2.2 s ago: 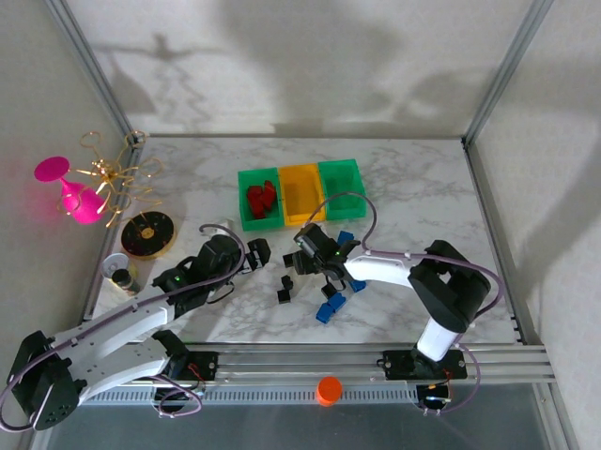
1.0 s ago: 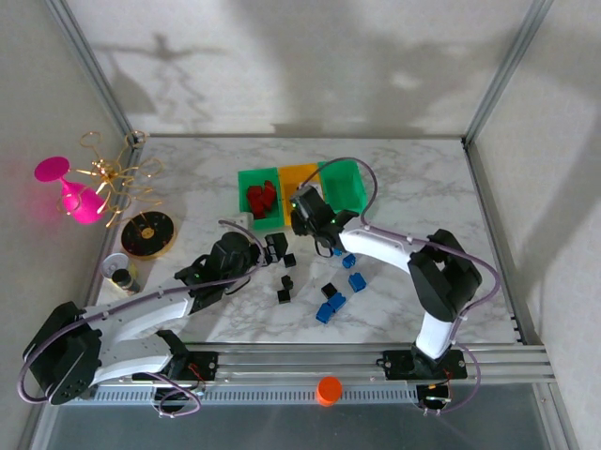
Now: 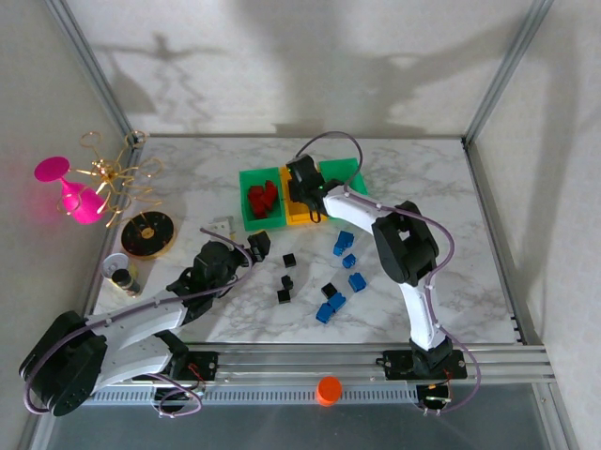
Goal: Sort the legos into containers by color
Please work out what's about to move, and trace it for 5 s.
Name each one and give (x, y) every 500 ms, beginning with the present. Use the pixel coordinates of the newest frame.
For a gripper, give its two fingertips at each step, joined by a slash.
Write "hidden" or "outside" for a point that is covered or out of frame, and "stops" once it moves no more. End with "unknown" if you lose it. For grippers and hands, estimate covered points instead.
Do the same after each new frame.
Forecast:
black lego brick: (289, 260) (289, 260) (289, 260) hidden hidden hidden hidden hidden hidden hidden (295, 200)
robot's left gripper: (233, 234)/(262, 231) (227, 234)/(257, 231) (224, 251)/(251, 244) (228, 262)/(255, 254) (228, 264)/(255, 255) (230, 260)/(258, 251) (237, 253)/(265, 245) (241, 245)/(270, 236) (241, 241)/(270, 232) (242, 239)/(270, 231) (244, 257)/(269, 248)
robot's right gripper: (297, 187)/(311, 185) (290, 194)/(307, 190) (284, 240)/(305, 235) (277, 259)/(297, 253) (284, 260)/(296, 257) (285, 251)/(294, 248) (299, 216)/(308, 214) (299, 200)/(308, 199) (294, 198)/(307, 195) (297, 191)/(312, 189) (309, 245)/(327, 241)

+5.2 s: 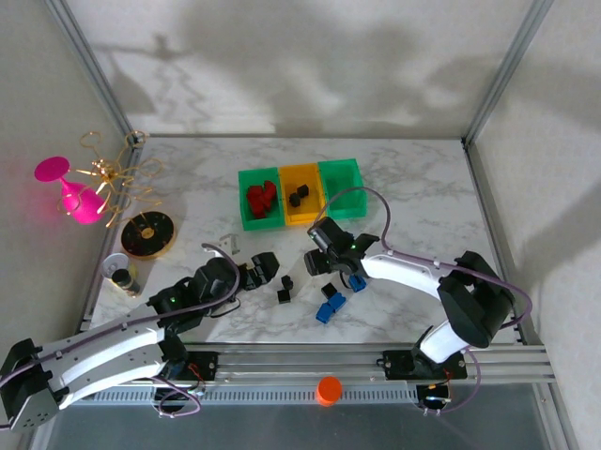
black lego brick: (329, 291) (329, 291) (329, 291) hidden hidden hidden hidden (302, 204) hidden hidden (302, 204)
robot's left gripper: (249, 264)/(274, 256) (257, 276)/(284, 269) (257, 276)/(284, 270) (256, 276)/(284, 270) (259, 263)/(288, 258) (248, 245)/(277, 238) (244, 238)/(274, 230) (246, 237)/(276, 230) (238, 245)/(265, 236) (228, 262)/(255, 251) (225, 269)/(252, 258)
robot's right gripper: (313, 262)/(331, 257) (318, 284)/(335, 276) (319, 289)/(333, 282) (322, 287)/(330, 283) (311, 255)/(319, 251) (311, 203)/(320, 202) (308, 188)/(318, 187) (305, 185)/(321, 182) (295, 208)/(314, 205) (281, 267)/(302, 260) (281, 283)/(297, 277)

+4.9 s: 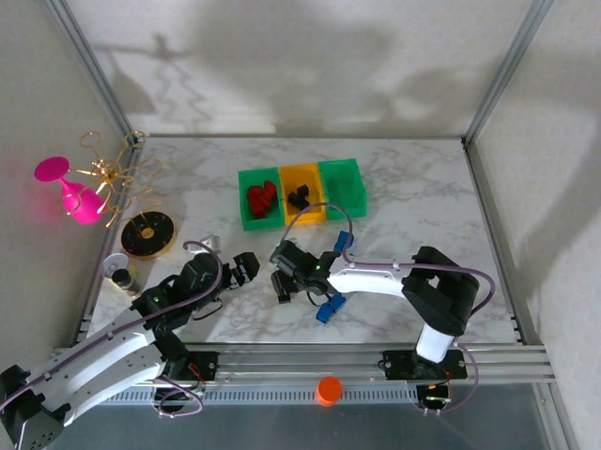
robot's left gripper: (225, 268)/(252, 257) (224, 270)/(252, 259) (225, 269)/(252, 258) (234, 262)/(262, 252) (242, 244)/(271, 235) (239, 239)/(268, 230) (239, 235)/(268, 225) (232, 245)/(260, 235) (227, 263)/(254, 252) (223, 271)/(249, 259) (222, 272)/(249, 260)
robot's right gripper: (280, 282)/(297, 275) (284, 281)/(295, 277) (288, 273)/(294, 271) (305, 220)/(312, 218) (308, 189)/(315, 188) (306, 185)/(316, 183) (301, 182)/(315, 179) (294, 218)/(312, 213) (283, 267)/(304, 260) (276, 295)/(297, 288) (276, 295)/(289, 291)

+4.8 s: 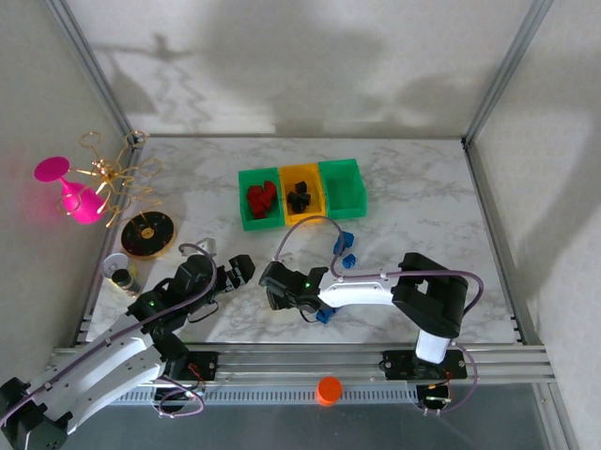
robot's left gripper: (222, 272)/(249, 260) (222, 272)/(249, 260) (227, 265)/(255, 254) (236, 245)/(264, 233) (239, 233)/(267, 221) (240, 233)/(268, 221) (243, 234)/(271, 223) (259, 254)/(287, 246) (266, 258)/(293, 250) stops
robot's right gripper: (276, 296)/(293, 290) (278, 294)/(287, 291) (284, 252)/(293, 249) (294, 191)/(304, 189) (294, 180)/(304, 179) (290, 175)/(304, 173) (296, 171)/(313, 168) (326, 226)/(347, 226) (330, 238)/(350, 243) (331, 240)/(345, 243) (335, 239)/(343, 241)

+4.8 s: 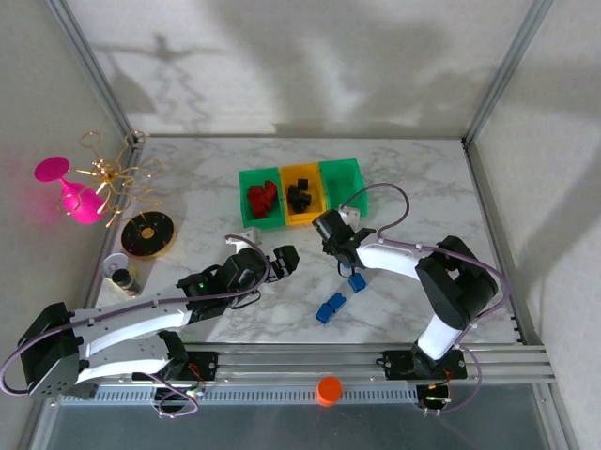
robot's left gripper: (265, 258)/(293, 250) (264, 258)/(292, 250) (271, 242)/(300, 234) (267, 231)/(296, 222) (270, 229)/(300, 221) (274, 231)/(303, 224) (270, 252)/(298, 244) (268, 253)/(296, 244) (263, 252)/(292, 242) stops
robot's right gripper: (334, 239)/(344, 241) (335, 236)/(342, 237) (345, 191)/(352, 192) (341, 178)/(347, 178) (337, 173)/(347, 173) (341, 177)/(355, 178) (342, 227)/(359, 228) (334, 233)/(357, 232) (320, 241)/(341, 238) (324, 244)/(336, 241) (326, 237)/(335, 235)

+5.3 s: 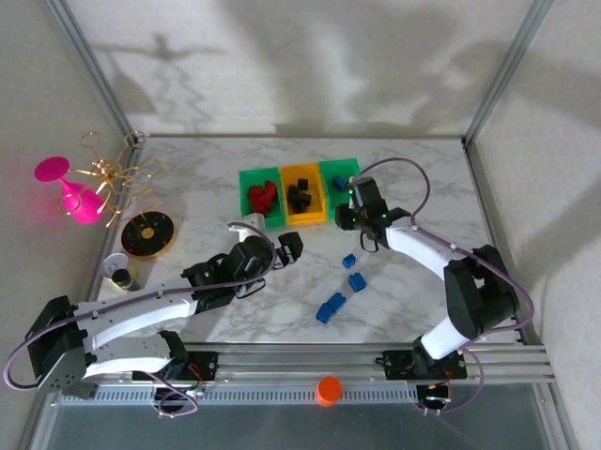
robot's left gripper: (265, 244)/(295, 235) (272, 230)/(303, 223) (274, 230)/(305, 223) (277, 236)/(307, 230) (277, 255)/(306, 249) (279, 258)/(308, 251) (279, 258)/(308, 251) (278, 256)/(307, 249) (277, 241)/(307, 233) (273, 236)/(303, 228) (274, 236)/(303, 228)
robot's right gripper: (341, 214)/(350, 214) (343, 187)/(352, 188) (337, 186)/(352, 187) (340, 207)/(358, 207) (336, 245)/(357, 245) (334, 259)/(354, 257) (340, 259)/(351, 258) (336, 246)/(346, 245) (347, 206)/(357, 206) (348, 192)/(357, 193) (343, 190)/(357, 191)

